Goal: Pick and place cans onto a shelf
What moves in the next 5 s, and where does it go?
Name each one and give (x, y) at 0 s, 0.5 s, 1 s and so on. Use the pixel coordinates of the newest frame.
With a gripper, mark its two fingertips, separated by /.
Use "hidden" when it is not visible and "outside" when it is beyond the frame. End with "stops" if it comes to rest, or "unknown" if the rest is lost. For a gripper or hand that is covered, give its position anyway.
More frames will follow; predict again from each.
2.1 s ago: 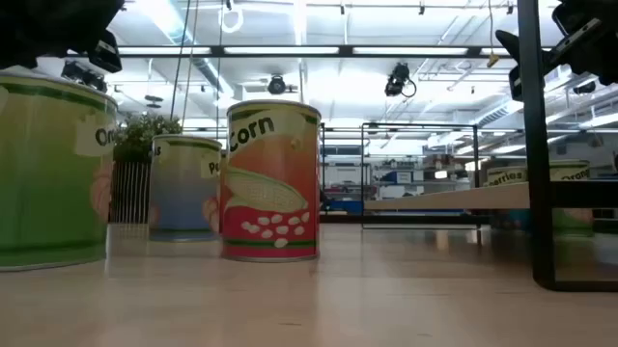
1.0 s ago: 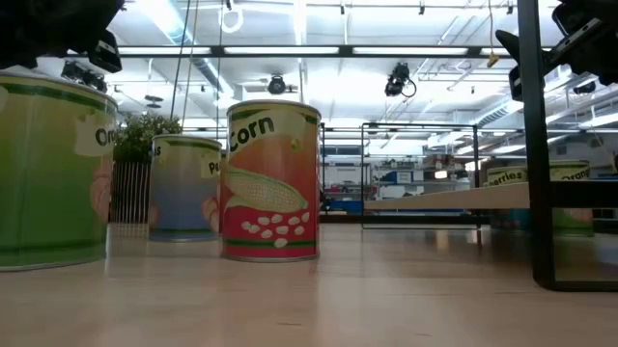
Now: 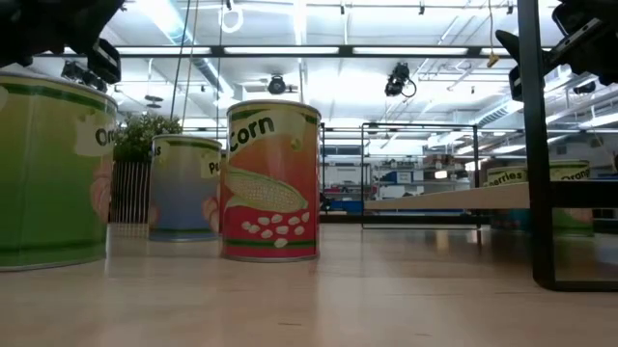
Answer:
blue peaches can: (184, 188) (184, 188) (184, 188) (184, 188) (184, 188) (184, 188) (184, 188) (186, 188) (213, 188) (228, 188) hidden
robot's left gripper: outside outside (187, 32)/(175, 2) (204, 53)/(199, 26) (211, 96)/(209, 72) (178, 100)/(169, 74) (139, 147)/(119, 139) (156, 177)/(140, 170) (192, 166)/(173, 156) (216, 164)/(206, 153) (259, 163)/(254, 159)
robot's right gripper: outside/(501, 33) outside/(505, 11) outside (486, 28)/(472, 59) (476, 29)/(462, 55) (462, 40)/(446, 56) (467, 21)/(447, 38) (468, 13)/(448, 31) stops

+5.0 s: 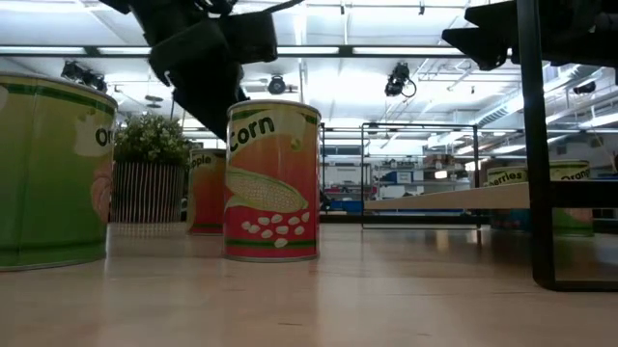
blue peaches can: hidden (300, 190) (308, 191) (309, 191) (310, 191) (312, 191) (324, 184) (351, 143) (385, 117) (426, 147) (432, 160)
robot's left gripper: (260, 163)/(257, 160) (286, 156)/(295, 142) (288, 156)/(294, 142) (284, 159)/(292, 147) (278, 163)/(286, 152) (290, 169)/(301, 160) (313, 172)/(323, 162) (325, 158)/(335, 148) (378, 101)/(390, 84) (426, 143)/(438, 132) (426, 139)/(439, 130)
robot's right gripper: (467, 13)/(446, 33) (468, 10)/(446, 30) (468, 10)/(446, 31) (468, 9)/(446, 30) (468, 8)/(446, 30) (468, 8)/(446, 30) (469, 4)/(446, 27) (451, 30)/(437, 45) (449, 33)/(441, 46) (457, 23)/(450, 38) (460, 13)/(451, 32)

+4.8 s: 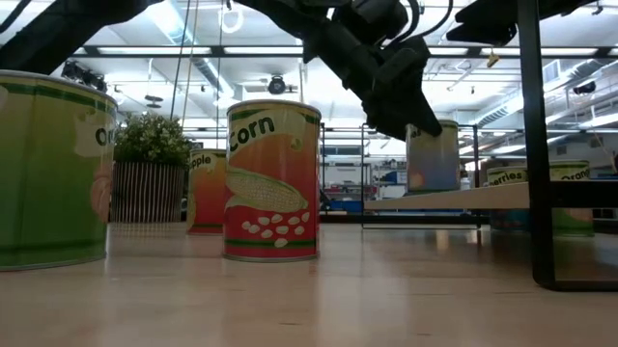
blue peaches can: (433, 158) (431, 162) (431, 162) (449, 163) (466, 164) stops
robot's left gripper: (427, 145)/(441, 133) (434, 117)/(445, 119) (403, 102)/(408, 117) (417, 126)/(428, 150) (422, 119)/(436, 144) (390, 118)/(401, 136) (338, 123)/(336, 137) (294, 101)/(283, 113) (188, 102)/(189, 104) (181, 174)/(194, 174) (219, 179)/(239, 174)
robot's right gripper: (459, 17)/(451, 34) (462, 9)/(452, 30) (459, 6)/(450, 27) (457, 5)/(448, 26) outside/(449, 21) (461, 3)/(450, 26) (460, 1)/(445, 25) (456, 4)/(441, 27) (453, 1)/(439, 23) outside/(438, 19) outside/(437, 14)

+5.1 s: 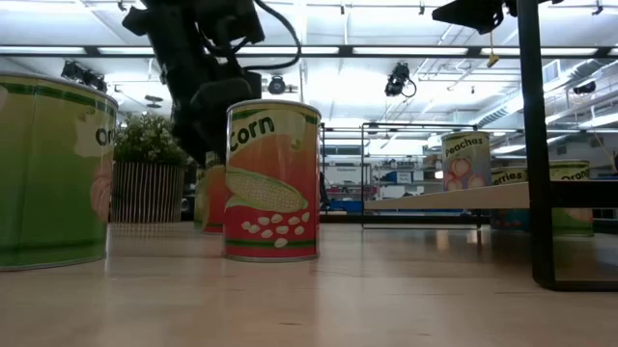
red pineapple can: (233, 191) (240, 191) (248, 191) (251, 191) hidden (299, 144) (380, 143) (400, 155) (406, 161) (404, 161) (401, 162)
robot's left gripper: (222, 182)/(241, 178) (230, 185)/(245, 181) (245, 180)/(262, 172) (253, 184)/(270, 179) (257, 194)/(269, 192) (300, 151)/(315, 140) (375, 144)/(396, 141) (406, 156)/(424, 152) (403, 153)/(423, 151) (408, 125)/(427, 124) (384, 106)/(397, 108)
robot's right gripper: outside/(436, 13) outside/(432, 14) outside/(424, 16) outside/(422, 20) outside/(421, 19) (440, 2)/(429, 22) (436, 6)/(428, 25) (438, 4)/(430, 23) (438, 4)/(430, 22) outside/(434, 4) outside/(446, 19)

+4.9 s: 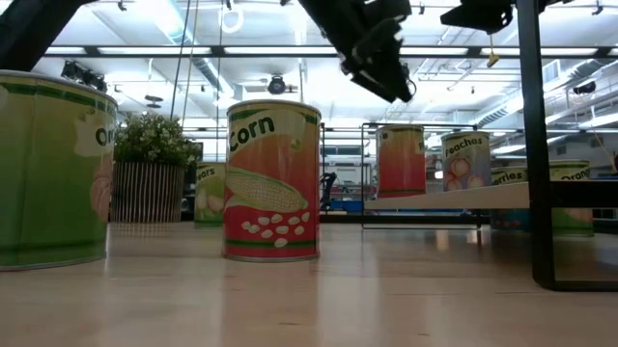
robot's left gripper: (395, 100)/(410, 100) (374, 113)/(384, 124) (373, 124)/(388, 146) (328, 113)/(338, 126) (251, 108)/(267, 108) (198, 116)/(207, 114) (175, 182)/(179, 182) (207, 184)/(215, 180) (218, 181)/(229, 175) (221, 180)/(230, 175) (224, 173)/(230, 162)
robot's right gripper: outside/(446, 17) outside/(446, 20) outside/(446, 18) (459, 8)/(442, 29) (453, 14)/(437, 31) stops

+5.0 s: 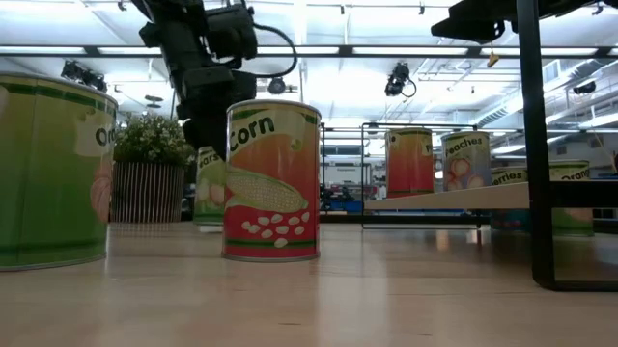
green pears can: (222, 186) hidden (318, 149) (348, 145) (401, 140) (435, 143) (441, 147) (440, 148) (442, 148) stops
robot's left gripper: (224, 173)/(230, 162) (255, 172)/(262, 155) (308, 148)/(312, 131) (353, 132)/(362, 112) (396, 116)/(412, 96) (434, 115)/(450, 102) (441, 110)/(456, 102) (415, 85)/(419, 92) (382, 105)/(393, 130) (396, 103)/(407, 114) (388, 109)/(401, 125)
robot's right gripper: (452, 13)/(436, 30) (434, 22)/(419, 36) (439, 32)/(426, 44) (455, 35)/(440, 46) (468, 20)/(452, 35) (475, 19)/(458, 34) (480, 13)/(461, 29) (481, 12)/(462, 28) (482, 10)/(463, 26) (478, 53)/(457, 56) (475, 69)/(455, 67)

